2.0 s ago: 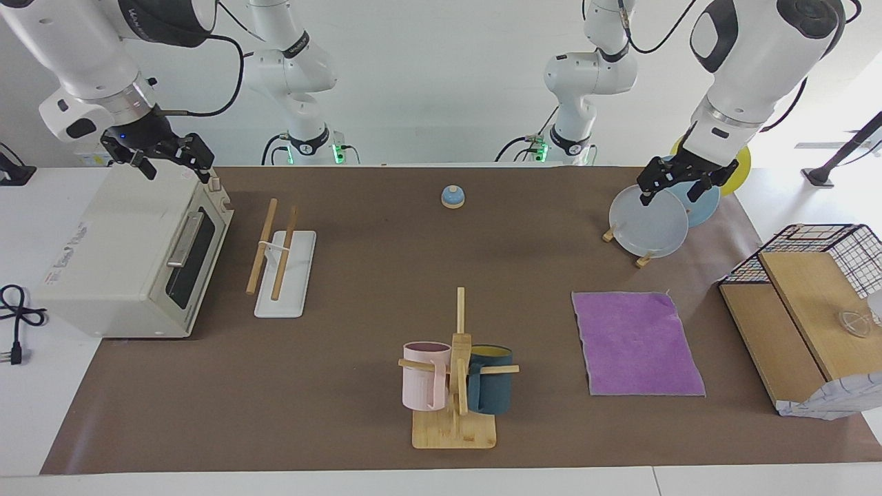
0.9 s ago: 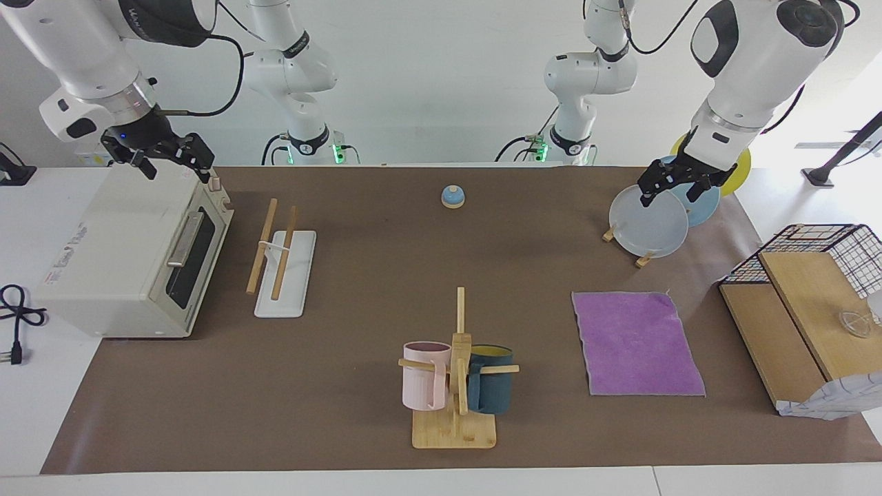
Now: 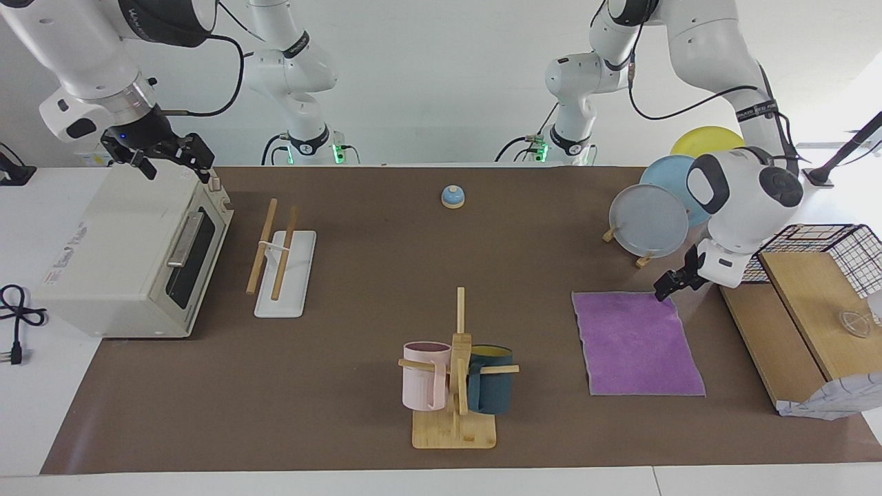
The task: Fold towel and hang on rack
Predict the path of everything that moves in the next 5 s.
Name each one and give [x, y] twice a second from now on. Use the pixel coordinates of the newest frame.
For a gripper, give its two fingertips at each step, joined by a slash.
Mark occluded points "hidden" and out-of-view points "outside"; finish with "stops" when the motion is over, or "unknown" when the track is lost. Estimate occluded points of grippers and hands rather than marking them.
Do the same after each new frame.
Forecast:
purple and grey towel: [637, 342] [637, 342] [637, 342] [637, 342] [637, 342] [637, 340] [617, 345] [604, 342] stops
robot's left gripper: [661, 298]/[693, 287] [666, 311]/[688, 300] [670, 309]/[683, 302] [675, 306]/[675, 305] [676, 306]/[676, 306] [679, 303]/[679, 303] [612, 299]/[613, 299] [574, 299]/[575, 299] [578, 294]/[610, 294] [598, 302]/[634, 305] [593, 308]/[626, 312]

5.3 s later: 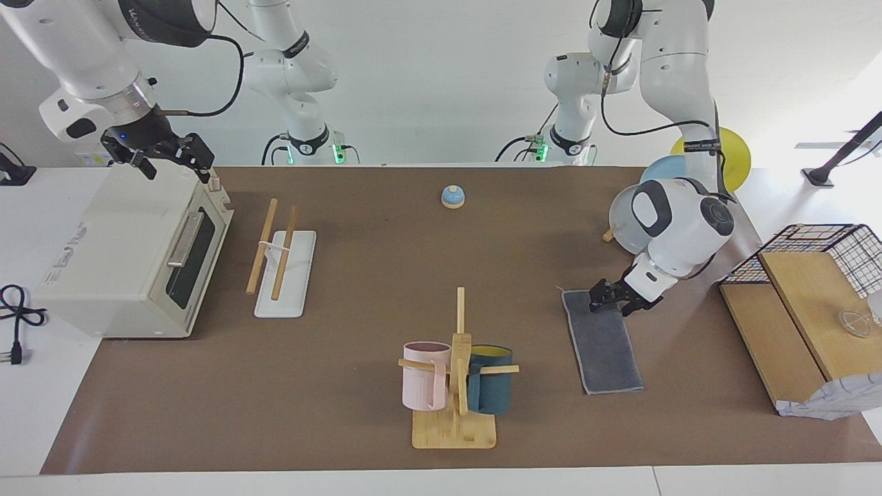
purple and grey towel: [604, 342] [604, 342] [604, 342] [604, 341] [602, 324] [592, 298] [575, 261] [551, 231] [516, 209] [469, 199] [447, 196]
robot's left gripper: [593, 311]/[624, 315] [596, 314]/[620, 318] [600, 315]/[619, 318] [609, 317]/[610, 317] [611, 315]/[611, 315] [589, 287]/[590, 286] [582, 247]/[582, 247] [572, 210]/[572, 209] [531, 193]/[530, 192] [477, 181]/[476, 181] [455, 178]/[454, 178]

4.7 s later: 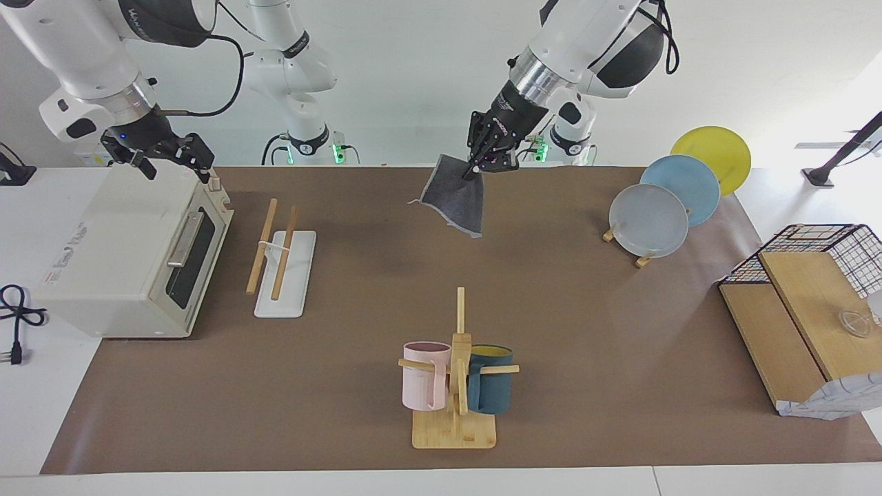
purple and grey towel: [455, 196] [443, 197] [442, 196] [443, 196] [444, 196] [444, 196] [444, 196] [445, 196] [438, 201] [417, 216] [372, 224]
robot's left gripper: [466, 179]/[466, 178] [452, 180]/[451, 179] [452, 178]/[452, 177] [453, 177]/[452, 176] [453, 178]/[453, 177] [453, 178]/[453, 177] [453, 177]/[453, 177] [454, 178]/[453, 177] [454, 178]/[453, 177] [467, 186]/[446, 157] [521, 212]/[493, 179]
robot's right gripper: [155, 176]/[205, 179] [155, 176]/[205, 179] [194, 175]/[242, 172] [332, 171]/[360, 180] [423, 176]/[432, 195] [434, 186]/[443, 208] [435, 189]/[446, 210] [442, 200]/[445, 204] [437, 201]/[438, 201] [418, 203]/[419, 203] [371, 212]/[372, 212]

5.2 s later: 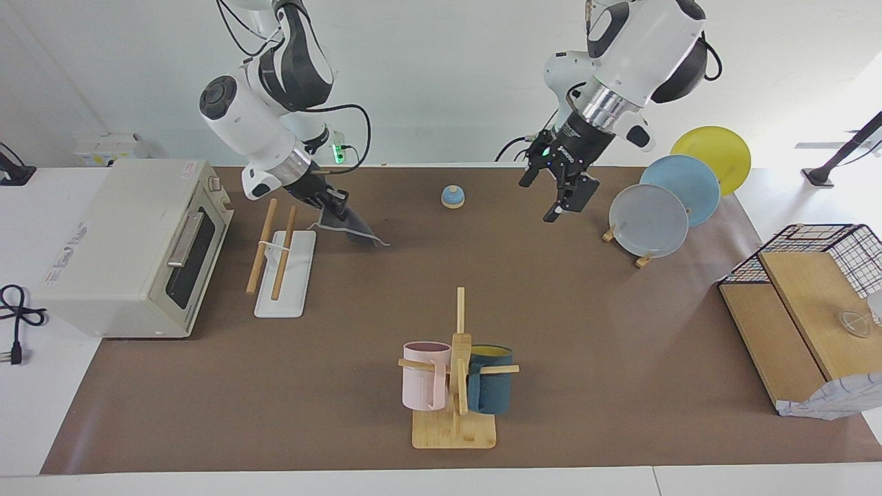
purple and grey towel: [349, 226] [309, 230] [286, 226] [277, 229] [276, 233] [284, 237] stops
robot's left gripper: [548, 221]/[525, 189] [598, 220]/[594, 192] [618, 213]/[640, 195] [635, 193]/[677, 187] [633, 183]/[681, 183] [638, 183]/[686, 183] [640, 183]/[688, 184] [648, 184]/[695, 184] stops
robot's right gripper: [342, 217]/[343, 218] [290, 217]/[291, 217] [246, 218]/[247, 218] [235, 230]/[236, 230] [231, 233]/[234, 233] [213, 230]/[249, 230] [194, 202]/[240, 202] [180, 151]/[228, 152] [178, 145]/[226, 147] [170, 155]/[219, 159] [162, 158]/[211, 162]

